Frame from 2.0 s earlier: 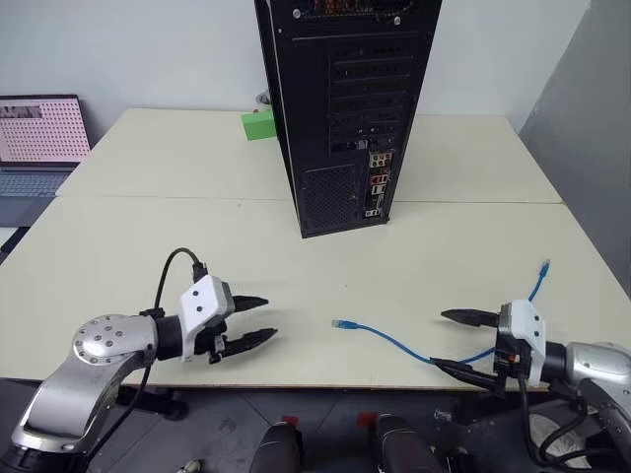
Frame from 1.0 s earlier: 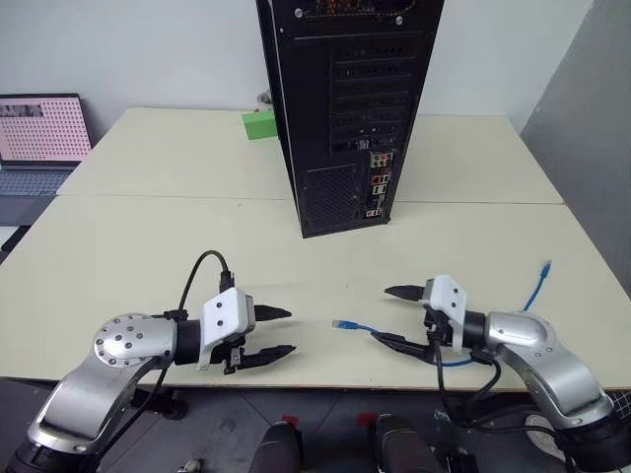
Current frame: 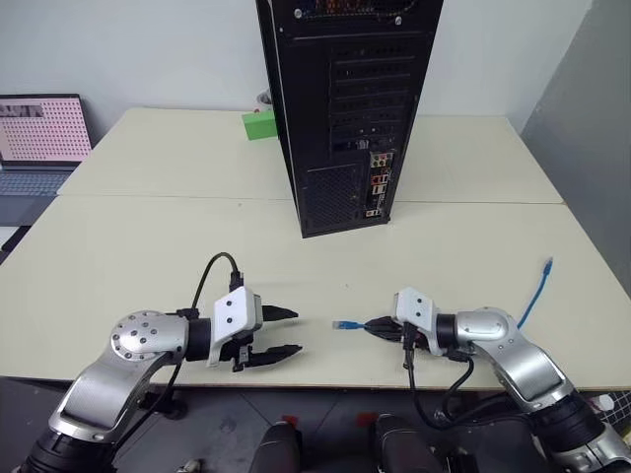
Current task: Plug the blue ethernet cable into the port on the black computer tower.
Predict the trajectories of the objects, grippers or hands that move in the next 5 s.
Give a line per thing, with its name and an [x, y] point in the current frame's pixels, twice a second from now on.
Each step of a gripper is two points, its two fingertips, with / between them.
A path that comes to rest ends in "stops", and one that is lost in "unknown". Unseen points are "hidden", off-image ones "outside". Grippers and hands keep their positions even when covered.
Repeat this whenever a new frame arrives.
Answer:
blue ethernet cable: [466, 353] [456, 341] [446, 338] [444, 338] [448, 344] [455, 344] [457, 347] [457, 348] [457, 349] [457, 329] [448, 305]
left gripper: [299, 315]/[303, 348] [315, 302]/[319, 333] [323, 300]/[326, 329] [327, 307]/[328, 320] [333, 308]/[334, 317] [344, 292]/[342, 303] [354, 292]/[350, 303] [357, 291]/[353, 301] [355, 281]/[350, 301] [335, 247]/[348, 274] [324, 226]/[349, 249]
right gripper: [364, 324]/[364, 328] [356, 314]/[356, 318] [351, 311]/[351, 316] [349, 311]/[349, 317] [364, 307]/[361, 328] [376, 285]/[367, 309] [363, 285]/[355, 306] [356, 295]/[354, 301] [358, 293]/[356, 299] [375, 245]/[373, 250] [380, 206]/[377, 211]

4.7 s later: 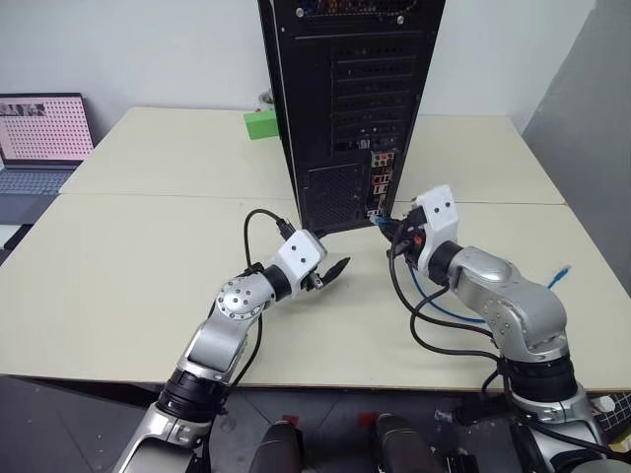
blue ethernet cable: [450, 313] [447, 299] [445, 291] [444, 292] [443, 292] [442, 291] [440, 290] [438, 289] [436, 289] stops
left gripper: [327, 232]/[350, 258] [322, 222]/[349, 242] [318, 217]/[348, 232] [318, 217]/[348, 232] [318, 217]/[348, 232] [318, 217]/[348, 232] [318, 217]/[348, 232] [318, 217]/[348, 232] [316, 216]/[346, 231] [313, 214]/[342, 230] [308, 213]/[337, 230]
right gripper: [381, 220]/[378, 225] [380, 198]/[376, 201] [380, 184]/[376, 187] [380, 183]/[376, 186] [380, 183]/[376, 186] [379, 183]/[376, 186] [379, 182]/[375, 185] [381, 181]/[369, 186] [381, 181]/[368, 186] [376, 181]/[371, 184] [380, 183]/[366, 192]

